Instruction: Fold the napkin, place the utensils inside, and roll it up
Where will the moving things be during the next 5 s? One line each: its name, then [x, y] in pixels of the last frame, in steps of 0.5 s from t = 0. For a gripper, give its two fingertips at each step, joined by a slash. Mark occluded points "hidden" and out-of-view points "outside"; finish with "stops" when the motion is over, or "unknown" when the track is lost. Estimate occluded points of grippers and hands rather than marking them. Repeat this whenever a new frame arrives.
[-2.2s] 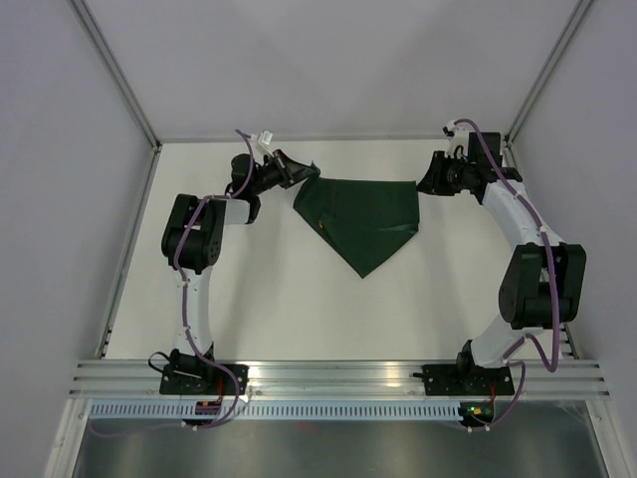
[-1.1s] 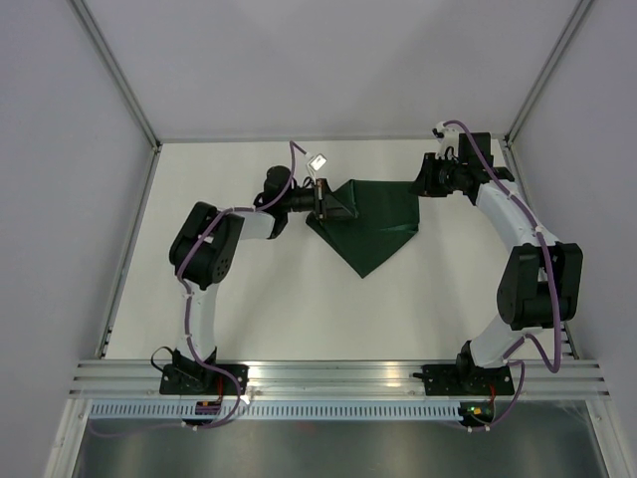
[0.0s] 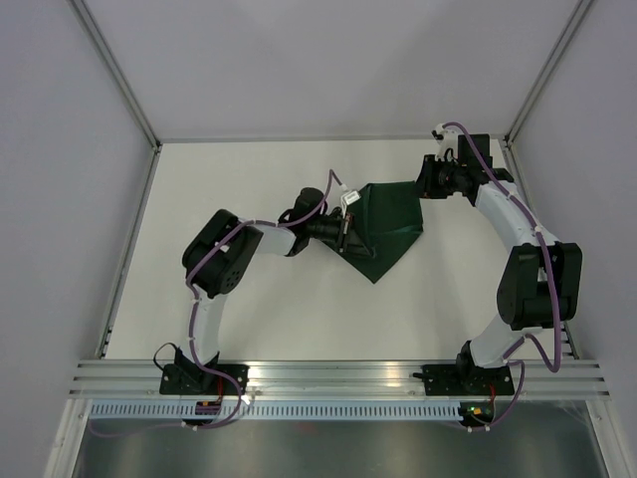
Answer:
dark green cloth napkin: [376, 227] [376, 229] [376, 229] [376, 229] [375, 228] [370, 226] [365, 222] stops
robot's left gripper: [373, 254]/[373, 254] [376, 261]/[379, 263] [374, 244]/[382, 249] [329, 189]/[337, 189] [319, 215]/[323, 215] [324, 228]/[326, 228] [315, 239]/[319, 238] [303, 210]/[314, 208] [295, 198]/[307, 197] [288, 209]/[300, 208] [295, 211]/[307, 210]
robot's right gripper: [411, 191]/[415, 191] [412, 192]/[415, 192] [412, 197]/[416, 197] [416, 236]/[419, 236] [418, 244]/[420, 244] [410, 225]/[412, 224] [401, 208]/[403, 208] [412, 197]/[420, 195] [394, 217]/[400, 209] [387, 245]/[392, 232] [372, 264]/[376, 247]

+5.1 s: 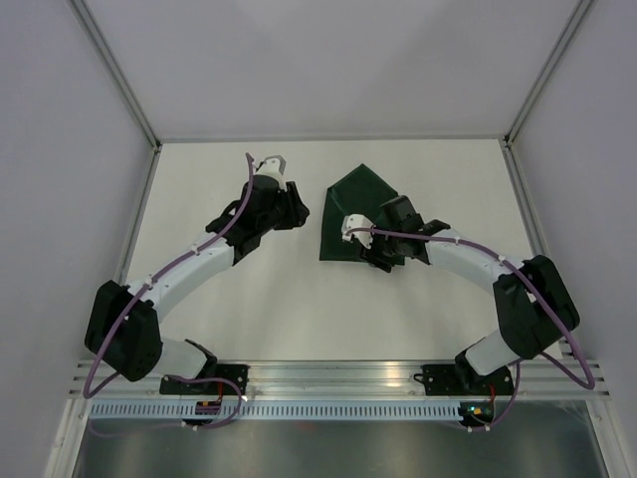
robot's left gripper: [296, 212]/[308, 211] [302, 211]/[314, 210] [303, 210]/[316, 209] [304, 211]/[316, 210] [306, 215]/[318, 214] [309, 221]/[321, 221] [321, 230]/[331, 233] [327, 225]/[340, 235] [352, 227]/[362, 246] [356, 240]/[362, 261] [363, 246]/[365, 267]

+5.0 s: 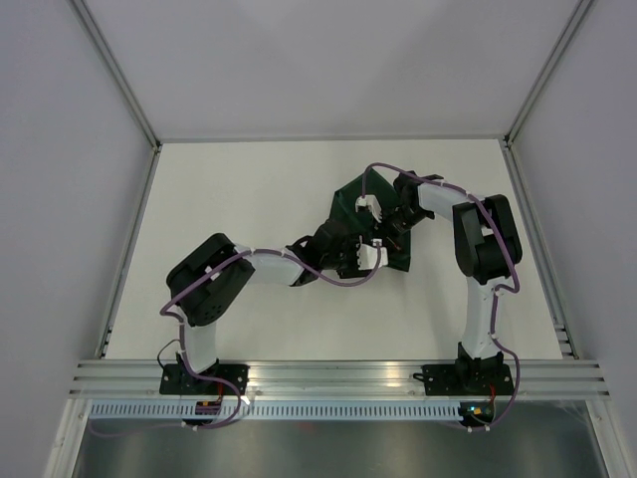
dark green cloth napkin: [371, 223] [371, 224] [372, 225] [367, 230] [365, 234] stops
robot's left gripper: [363, 245]/[366, 267] [365, 252]/[366, 261] [367, 261]/[367, 261] [370, 266]/[370, 266] [369, 271]/[369, 271] [368, 274]/[368, 274] [371, 276]/[371, 276] [371, 276]/[371, 276] [372, 277]/[372, 277] [370, 278]/[370, 278] [365, 272]/[366, 275]
robot's right gripper: [375, 260]/[375, 259] [375, 261]/[376, 259] [376, 261]/[376, 260] [379, 268]/[382, 258] [391, 255]/[397, 241] [398, 268]/[404, 251] [389, 272]/[394, 250] [381, 282]/[384, 258] [378, 281]/[380, 263] [377, 279]/[377, 275] [374, 271]/[374, 271]

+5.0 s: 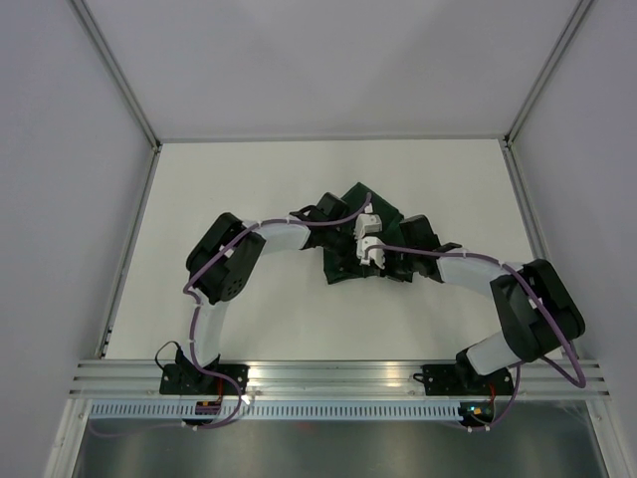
robot's left gripper: [366, 272]/[367, 275] [363, 261]/[365, 264] [353, 247]/[356, 251] [364, 256]/[368, 264] [363, 266]/[365, 279] [369, 273]/[369, 286] [369, 274]/[369, 285] [369, 277]/[369, 280] [371, 279]/[371, 279] [370, 280]/[370, 280] [369, 278]/[369, 287]

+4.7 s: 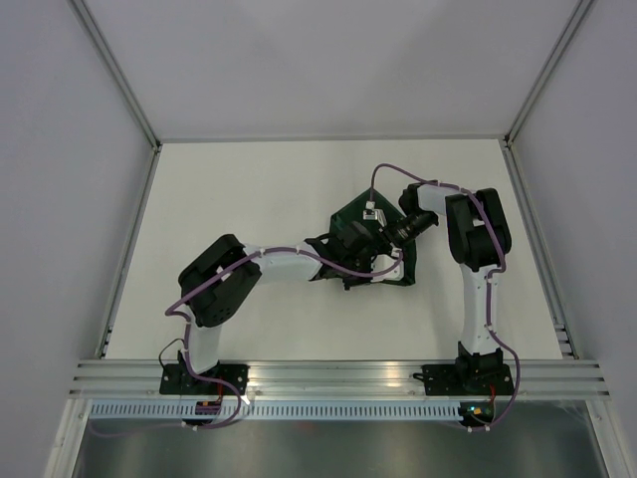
dark green cloth napkin: [373, 241] [377, 240] [378, 240] [380, 241] [380, 244] [375, 251] [372, 256] [368, 257] stops
robot's left gripper: [369, 282]/[369, 283] [368, 264]/[369, 283] [370, 261]/[369, 279] [376, 275]/[376, 280] [380, 278]/[380, 281] [380, 289]/[380, 290] [379, 292]/[379, 292] [379, 293]/[379, 293] [380, 293]/[380, 293] [380, 291]/[380, 292] [377, 279]/[379, 281]
robot's right gripper: [377, 274]/[377, 274] [378, 273]/[378, 273] [378, 273]/[378, 273] [379, 274]/[379, 274] [383, 271]/[384, 271] [398, 247]/[401, 244] [409, 263]/[412, 255] [389, 296]/[390, 280] [385, 299]/[385, 282] [382, 292]/[382, 289] [382, 287]/[382, 286]

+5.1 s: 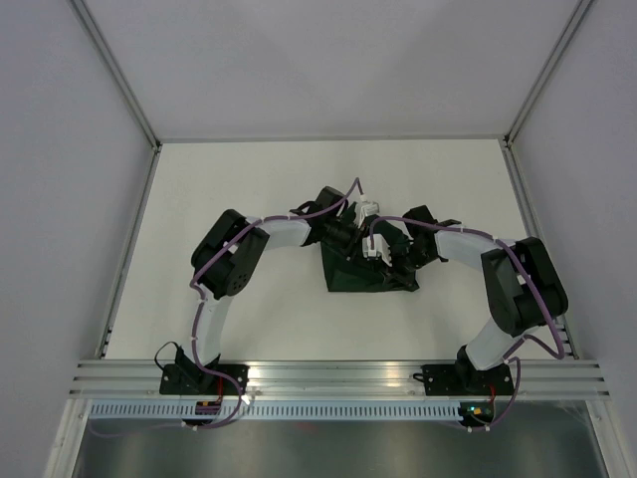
robot's left gripper: [374, 267]/[376, 270] [348, 246]/[353, 250] [359, 263]/[365, 275] [367, 280]/[370, 297] [376, 280]/[376, 295] [379, 289]/[379, 291] [380, 289]/[380, 289] [375, 294]/[375, 294] stops
robot's right gripper: [382, 287]/[382, 286] [381, 287]/[381, 286] [379, 288]/[379, 288] [380, 290]/[380, 289] [380, 290]/[380, 289] [381, 290]/[381, 290] [382, 285]/[383, 284] [398, 251]/[401, 244] [392, 294]/[394, 277] [382, 296]/[382, 277] [377, 301]/[377, 289]

